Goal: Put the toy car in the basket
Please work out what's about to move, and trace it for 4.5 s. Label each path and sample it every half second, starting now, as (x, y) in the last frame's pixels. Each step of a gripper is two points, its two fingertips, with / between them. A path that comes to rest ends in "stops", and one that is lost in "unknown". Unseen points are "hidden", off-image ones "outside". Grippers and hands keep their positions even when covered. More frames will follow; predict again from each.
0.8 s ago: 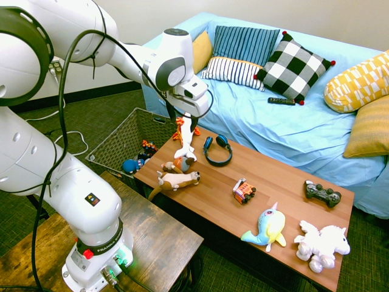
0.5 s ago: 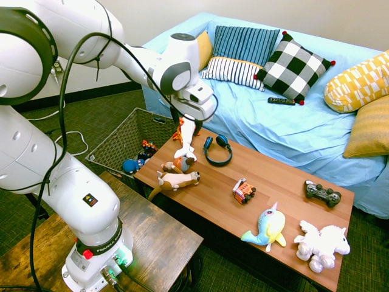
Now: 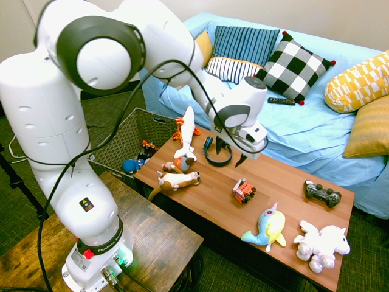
orange toy car: (244, 191) (244, 191) (244, 191) (244, 191) (245, 192) (251, 189) (235, 160) (165, 121) (118, 110) (144, 132)
robot gripper: (218, 154)/(235, 167) (228, 170)/(245, 182) (237, 186)/(254, 196) (237, 187)/(253, 197) (238, 188)/(253, 196) (245, 183)/(258, 192) (229, 154)/(243, 160) (158, 116)/(171, 117) (112, 106)/(122, 104) (125, 95)/(139, 93)

